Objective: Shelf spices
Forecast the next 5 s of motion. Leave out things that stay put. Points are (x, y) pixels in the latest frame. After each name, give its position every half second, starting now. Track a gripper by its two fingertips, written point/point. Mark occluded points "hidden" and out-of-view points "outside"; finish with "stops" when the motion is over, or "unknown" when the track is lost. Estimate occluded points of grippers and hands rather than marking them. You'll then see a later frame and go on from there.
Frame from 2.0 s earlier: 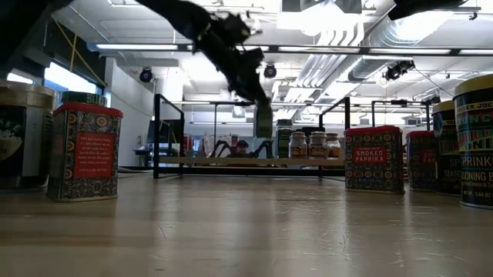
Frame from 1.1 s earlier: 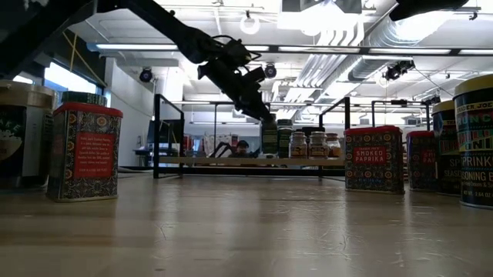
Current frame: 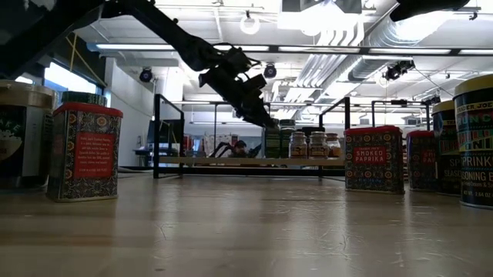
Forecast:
green spice bottle: (82, 141) (82, 141) (82, 141) (82, 141) (82, 141) (82, 141) (87, 141) (134, 121) (200, 100) (230, 104) (241, 117)
robot's left gripper: (269, 127)/(273, 125) (270, 123)/(274, 123) (257, 102)/(262, 103) (205, 46)/(203, 38) (114, 59)/(78, 44) (110, 91)/(58, 84) (118, 119)/(68, 117) (130, 111)/(100, 108) (204, 73)/(197, 65) (232, 104)/(232, 103) (238, 118)/(241, 118)

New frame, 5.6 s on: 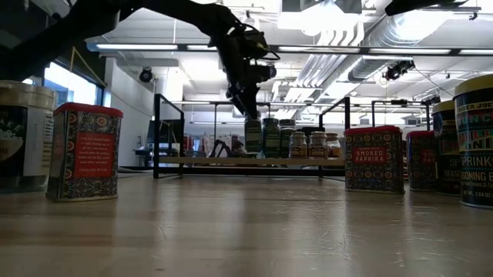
robot's left gripper: (250, 119)/(255, 119) (252, 119)/(257, 119) (254, 118)/(259, 118) (252, 121)/(258, 120) (253, 124)/(260, 123) (255, 122)/(264, 120) (240, 100)/(248, 98) (231, 138)/(237, 138) (247, 137)/(253, 135) (230, 119)/(235, 117) (197, 40)/(201, 35)

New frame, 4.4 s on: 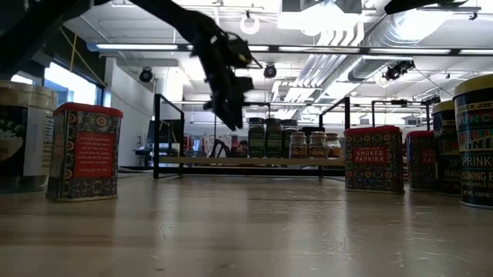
red smoked paprika tin: (85, 152) (85, 152) (85, 152) (85, 152) (85, 152) (85, 152) (91, 152) (119, 153) (147, 155) (164, 149) (194, 126)
robot's left gripper: (235, 130)/(241, 129) (209, 51)/(213, 47) (129, 20)/(131, 8) outside (16, 22)/outside (119, 97)/(72, 81) (114, 100)/(57, 90) (127, 124)/(70, 119) (161, 128)/(123, 126) (169, 145)/(138, 146) (214, 110)/(205, 107)
robot's right gripper: outside/(385, 10) outside/(382, 6) outside/(379, 4) outside/(376, 7) stops

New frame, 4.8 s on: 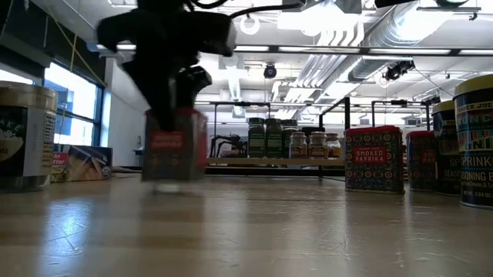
red smoked paprika tin: (175, 145) (223, 98) (203, 131) (193, 142) (190, 142) stops
robot's left gripper: (187, 135)/(173, 134) (226, 91)/(223, 90) (207, 122)/(204, 124) (196, 133)/(192, 137) (193, 132)/(188, 136) (191, 132)/(185, 137) (196, 119)/(191, 123) (224, 76)/(223, 77) (215, 23)/(221, 12) (185, 23)/(196, 9) (178, 29)/(190, 17)
robot's right gripper: outside/(375, 4) outside/(375, 3) outside/(372, 8) (368, 4)/(368, 18) (370, 4)/(369, 19) (370, 4)/(369, 19) (370, 4)/(369, 19) (357, 32)/(356, 47) (325, 56)/(324, 71) (378, 109)/(373, 115) (374, 116)/(369, 120)

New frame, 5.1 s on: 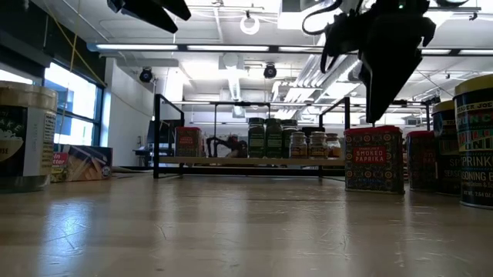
red smoked paprika tin: (374, 159) (364, 155) (332, 145) (283, 142) (235, 138) (216, 137) stops
robot's left gripper: (178, 29)/(190, 17) (178, 29)/(190, 16) (172, 15)/outside outside outside outside outside (234, 27)/(239, 13) (233, 86)/(230, 86) (231, 125)/(225, 128) (227, 126)/(222, 130)
robot's right gripper: (374, 120)/(370, 123) (374, 147)/(371, 146) (301, 86)/(302, 95) (227, 68)/(232, 72) (221, 123)/(224, 123) (202, 125)/(208, 124) (225, 68)/(229, 69) outside/(300, 2) outside/(349, 12) outside/(356, 21) outside/(355, 19)

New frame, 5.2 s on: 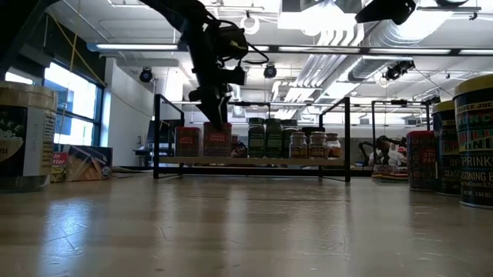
red smoked paprika tin: (217, 139) (210, 139) (191, 140) (183, 140) stops
red smoked paprika tin: (433, 161) (433, 161) (433, 161) (433, 161) (433, 161) (433, 161) (433, 161) (433, 161) (433, 161) (400, 156) (367, 151)
yellow-lidded seasoning can: (464, 148) (464, 148) (464, 148) (464, 148) (464, 148) (464, 148) (464, 148) (466, 148) (475, 148) hidden hidden
robot's left gripper: (226, 126)/(221, 131) (219, 127)/(214, 131) (201, 127)/(194, 132) (195, 126)/(188, 132) (194, 125)/(187, 131) (199, 113)/(192, 119) (208, 81)/(211, 85) (221, 43)/(230, 43) (215, 40)/(226, 41) (215, 40)/(226, 40) (197, 42)/(207, 42)
robot's right gripper: outside/(355, 19) outside/(355, 19) outside/(356, 21) outside/(356, 21) outside/(356, 21) outside/(356, 21) (375, 33)/(373, 48) (420, 105)/(416, 111) (422, 134)/(416, 136) (411, 149)/(406, 150) (304, 139)/(301, 142)

